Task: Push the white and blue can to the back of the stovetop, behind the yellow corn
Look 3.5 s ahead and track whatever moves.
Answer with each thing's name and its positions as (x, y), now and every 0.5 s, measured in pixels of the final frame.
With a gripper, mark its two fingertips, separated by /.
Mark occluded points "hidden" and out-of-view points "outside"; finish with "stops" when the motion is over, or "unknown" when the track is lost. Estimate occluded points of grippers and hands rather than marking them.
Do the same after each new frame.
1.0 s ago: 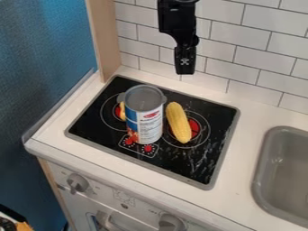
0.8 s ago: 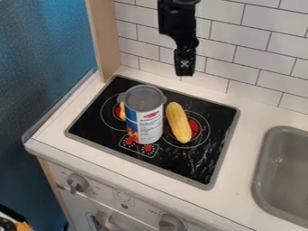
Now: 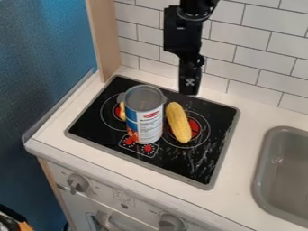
white and blue can: (144, 114) (144, 114) (144, 114) (148, 111) (158, 99) (163, 89) stops
black robot gripper: (190, 94)/(187, 92) (168, 125)/(165, 123) (138, 152)/(133, 150) (138, 148)/(134, 146) (150, 136)/(145, 134) (152, 118)/(146, 116) (149, 111)/(144, 109) (146, 108)/(141, 106)

